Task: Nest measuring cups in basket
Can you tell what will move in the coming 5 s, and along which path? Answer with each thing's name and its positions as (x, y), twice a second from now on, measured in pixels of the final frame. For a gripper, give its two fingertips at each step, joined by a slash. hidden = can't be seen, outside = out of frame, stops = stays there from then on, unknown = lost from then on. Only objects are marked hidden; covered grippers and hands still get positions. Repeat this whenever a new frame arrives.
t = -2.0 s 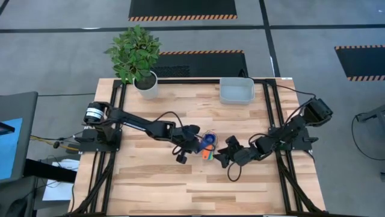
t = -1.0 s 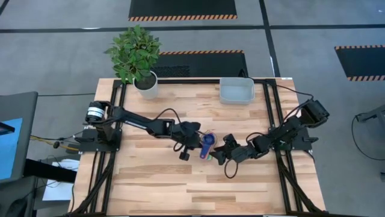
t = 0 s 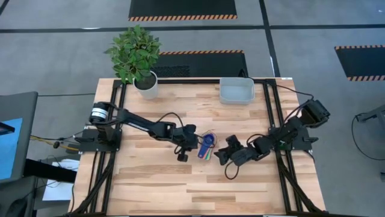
blue measuring cup: (206, 144) (207, 145) (208, 145) (208, 145) (208, 145) (206, 144) (205, 144) (205, 143) (211, 137) (221, 114) (226, 101)
orange measuring cup: (208, 145) (208, 145) (208, 145) (208, 145) (208, 145) (207, 144) (206, 144) (206, 143) (213, 137) (222, 115) (228, 102)
multicolored measuring cup set: (209, 144) (209, 144) (209, 144) (209, 144) (208, 143) (207, 143) (207, 143) (207, 142) (214, 136) (224, 115) (229, 101)
robot's left gripper: (197, 147)/(197, 147) (202, 147)/(202, 147) (199, 146)/(199, 146) (200, 152)/(200, 152) (202, 151)/(202, 152) (200, 152)/(200, 152) (200, 152)/(200, 153) (202, 152)/(202, 152) (196, 151)/(196, 151) (200, 133)/(200, 133) (193, 124)/(193, 124)
robot's right gripper: (213, 153)/(218, 150) (211, 151)/(213, 150) (211, 154)/(213, 153) (211, 157)/(216, 154) (202, 153)/(206, 151) (201, 152)/(205, 151) (201, 152)/(204, 152) (202, 152)/(204, 152) (205, 150)/(207, 149) (217, 123)/(218, 123) (219, 108)/(220, 107)

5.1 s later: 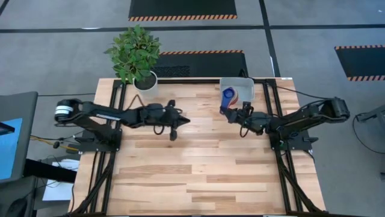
blue measuring cup: (227, 99) (229, 95) (231, 89) (233, 89) (236, 89) (238, 89) (237, 89) (235, 89) (236, 89) stops
orange measuring cup: (229, 99) (231, 95) (233, 90) (235, 90) (237, 91) (239, 91) stops
multicolored measuring cup set: (230, 99) (232, 95) (234, 90) (236, 91) (238, 91) (239, 91) stops
robot's left gripper: (190, 121)/(190, 121) (182, 126)/(182, 127) (185, 123)/(185, 124) (192, 135)/(192, 135) stops
robot's right gripper: (220, 106)/(221, 106) (222, 102)/(223, 102) (223, 96)/(224, 96) (227, 97)/(229, 98) (232, 89)/(233, 91) (231, 86)/(231, 89) (226, 86)/(226, 91) (226, 89)/(226, 94) (228, 88)/(228, 93) stops

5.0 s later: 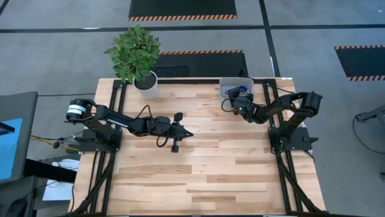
blue measuring cup: (239, 90) (237, 91) (237, 91) (236, 91) (235, 92) (232, 88) (227, 86) (224, 90) (223, 91) stops
orange measuring cup: (239, 93) (238, 93) (237, 94) (233, 97) (230, 100) (231, 96) (232, 93) stops
robot's right gripper: (228, 91)/(229, 95) (228, 90)/(229, 95) (228, 88)/(229, 95) (226, 89)/(224, 97) (227, 90)/(225, 97) (227, 88)/(225, 96) (229, 91)/(228, 98) (229, 90)/(227, 97) (230, 87)/(228, 94) (225, 88)/(223, 94) (223, 90)/(221, 96)

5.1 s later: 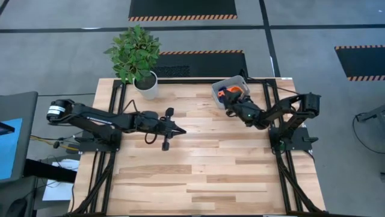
robot's left gripper: (186, 132)/(186, 133) (180, 126)/(180, 126) (178, 125)/(178, 125) (167, 124)/(167, 124) (166, 114)/(166, 115) (160, 115)/(160, 115) (152, 115)/(152, 115) (151, 115)/(151, 116) (150, 113)/(151, 114) (152, 115)/(152, 115) (152, 116)/(152, 117)
robot's right gripper: (223, 89)/(221, 95) (226, 89)/(225, 95) (206, 105)/(206, 103) (211, 124)/(208, 115) (207, 120)/(207, 112) (221, 117)/(221, 116) (236, 118)/(236, 118) (249, 127)/(249, 127) (246, 127)/(246, 127) (245, 128)/(245, 128) (243, 127)/(242, 127)

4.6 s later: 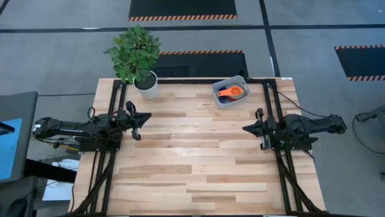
robot's left gripper: (152, 115)/(152, 115) (152, 117)/(152, 117) (154, 119)/(154, 119) (155, 124)/(155, 124) (151, 122)/(151, 123) (150, 123)/(150, 124) (153, 126)/(153, 126) stops

